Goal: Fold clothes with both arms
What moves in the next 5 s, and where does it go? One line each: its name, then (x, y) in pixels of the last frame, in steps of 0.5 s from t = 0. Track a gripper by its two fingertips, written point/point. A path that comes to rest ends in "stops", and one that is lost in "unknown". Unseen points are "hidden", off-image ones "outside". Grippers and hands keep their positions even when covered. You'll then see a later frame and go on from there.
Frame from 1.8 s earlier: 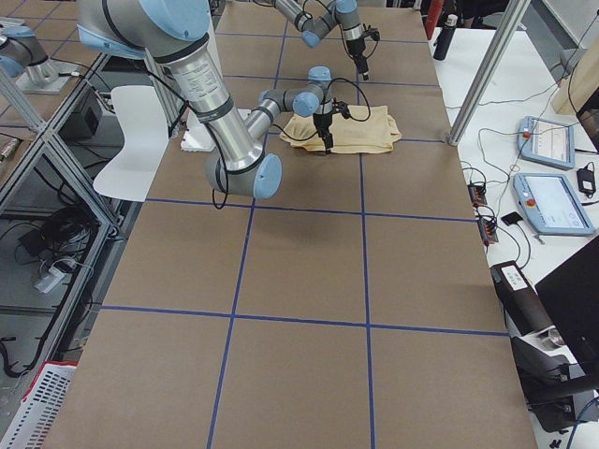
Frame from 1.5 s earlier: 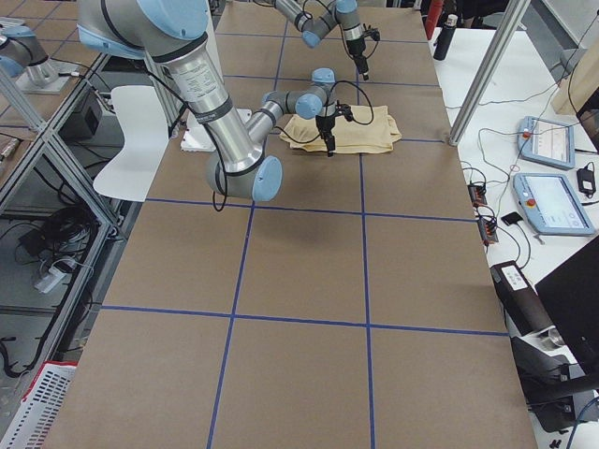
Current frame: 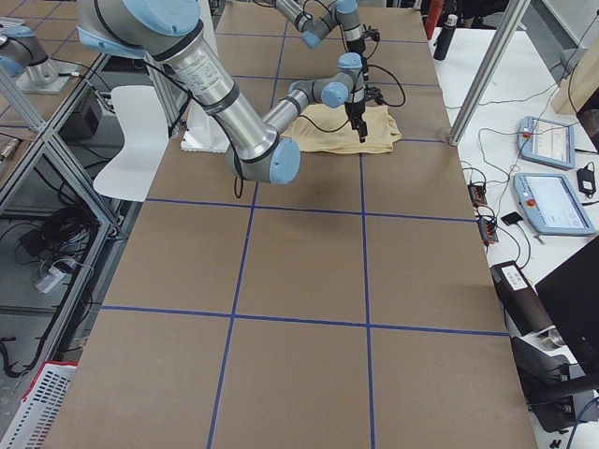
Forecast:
robot's left gripper: (361, 76)/(366, 82) (361, 76)/(365, 82) (361, 76)/(366, 82) (361, 77)/(365, 83) (349, 77)/(355, 80) (327, 77)/(335, 76) (304, 94)/(311, 95) (296, 102)/(303, 104) (296, 105)/(302, 108) stops
robot's right gripper: (358, 133)/(366, 145) (362, 141)/(370, 152) (369, 148)/(378, 159) (372, 148)/(381, 161) (360, 138)/(366, 153) (342, 128)/(344, 145) (329, 119)/(328, 138) stops

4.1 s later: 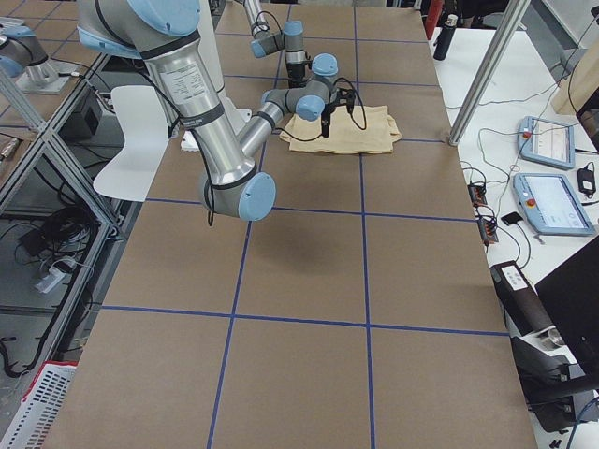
robot's right gripper: (327, 118)/(326, 136) (326, 118)/(326, 137) (326, 118)/(325, 137) (325, 118)/(324, 137) (309, 117)/(303, 134) (293, 121)/(283, 136) (291, 128)/(280, 142) (291, 131)/(281, 143) (290, 133)/(282, 142) (290, 135)/(286, 139) (290, 136)/(287, 139)

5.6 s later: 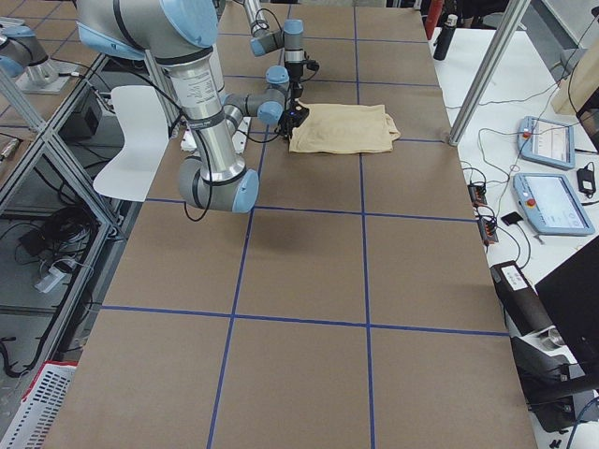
pale yellow shirt: (341, 128) (341, 128) (341, 128) (341, 128) (341, 128) (341, 128) (339, 128) (334, 126) (328, 125) (329, 123) (335, 121)
robot's left gripper: (295, 108)/(295, 108) (295, 108)/(295, 108) (295, 108)/(295, 108) (295, 108)/(295, 108) (295, 108)/(295, 108) (295, 108)/(295, 108) (294, 107)/(295, 107) (275, 105)/(275, 106) (268, 101)/(268, 101) (290, 90)/(290, 90) (324, 78)/(324, 79)
robot's right gripper: (290, 135)/(287, 139) (291, 134)/(287, 139) (296, 131)/(288, 140) (296, 133)/(288, 141) (295, 134)/(289, 140) (293, 136)/(293, 137) (290, 133)/(289, 133) (277, 131)/(276, 132) (283, 127)/(282, 128) (314, 113)/(314, 114) (336, 110)/(336, 110)

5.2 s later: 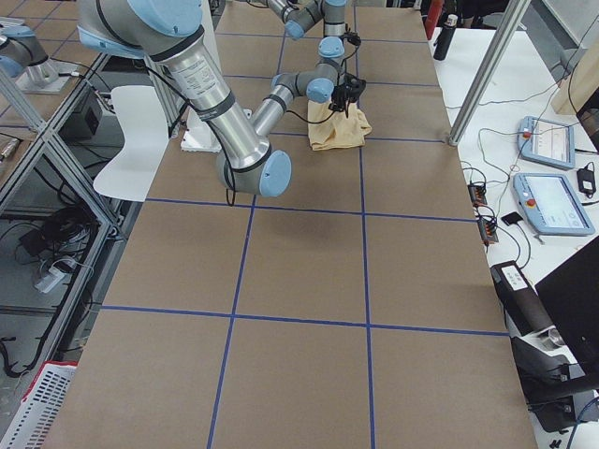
robot's left gripper: (331, 83)/(332, 83) (344, 88)/(344, 88) (351, 95)/(351, 95) (352, 96)/(353, 97) (354, 91)/(358, 95) (360, 76)/(368, 82) (362, 68)/(369, 74) (362, 66)/(368, 72) (361, 65)/(368, 71) (361, 64)/(369, 70) (364, 59)/(370, 65)
robot's right gripper: (341, 111)/(341, 112) (354, 118)/(353, 119) (360, 120)/(359, 121) (361, 122)/(360, 122) (367, 119)/(362, 126) (370, 107)/(361, 124) (346, 101)/(340, 117) (339, 111)/(339, 125) (356, 111)/(358, 125) (368, 109)/(370, 123) (376, 108)/(378, 121)

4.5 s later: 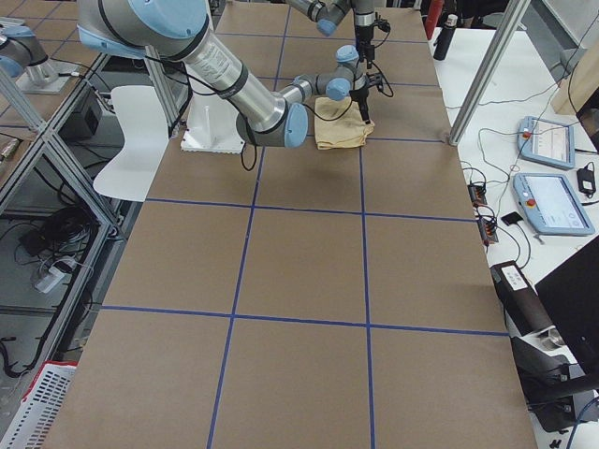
robot's left gripper: (361, 64)/(369, 70) (364, 59)/(370, 65) (365, 41)/(367, 47) (370, 25)/(372, 32) (369, 21)/(369, 30) (367, 12)/(365, 23) outside outside/(345, 3) outside/(340, 5) outside/(336, 6) outside/(337, 6)
robot's right gripper: (368, 109)/(370, 123) (376, 108)/(378, 121) (381, 120)/(385, 134) (382, 149)/(387, 166) (376, 183)/(379, 201) (375, 222)/(379, 242) (360, 243)/(364, 270) (334, 267)/(335, 299) (324, 281)/(323, 314) (325, 289)/(322, 322) (326, 289)/(323, 322)

